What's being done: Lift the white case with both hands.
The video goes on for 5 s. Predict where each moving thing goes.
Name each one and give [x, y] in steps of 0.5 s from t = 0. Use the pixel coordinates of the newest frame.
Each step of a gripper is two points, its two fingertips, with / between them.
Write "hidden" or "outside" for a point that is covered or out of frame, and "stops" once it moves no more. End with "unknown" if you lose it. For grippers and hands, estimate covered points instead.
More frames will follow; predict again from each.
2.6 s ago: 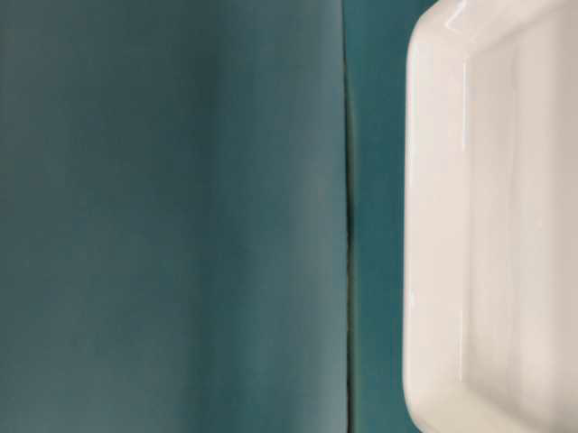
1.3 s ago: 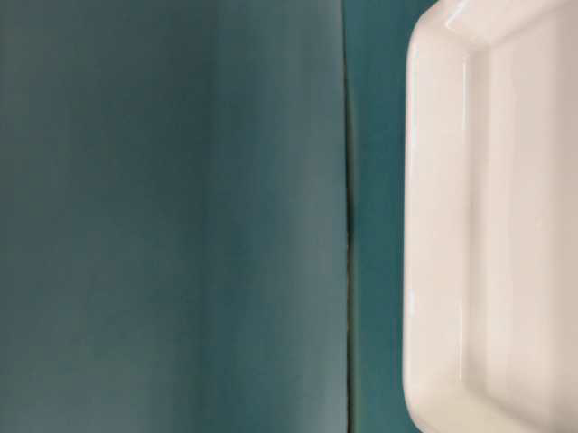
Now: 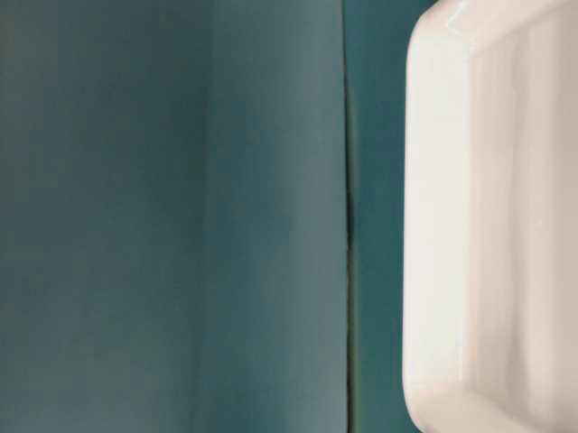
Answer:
white case: [495, 216] [495, 216] [495, 216] [495, 216] [495, 216] [494, 217] [491, 218] [468, 217] [383, 213] [242, 210] [109, 203]
black gripper: outside outside [427, 10]/[435, 5] [425, 15]/[433, 10] [430, 18]/[437, 13] [464, 7]/[470, 3] [480, 3]/[489, 1] outside outside outside outside

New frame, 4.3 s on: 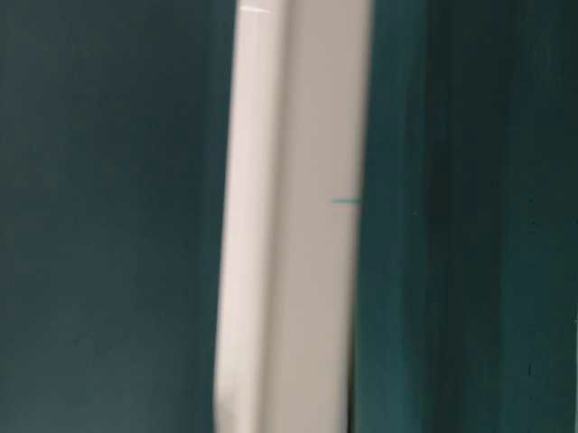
white case: [291, 211] [157, 207] [40, 187] [3, 135] hidden hidden [26, 199] [163, 214] [306, 216] [391, 215] [463, 215]

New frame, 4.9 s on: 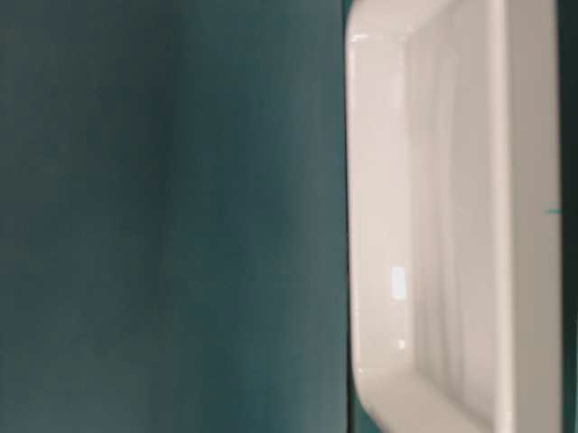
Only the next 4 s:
white case: [458, 215] [482, 215] [492, 216] stops

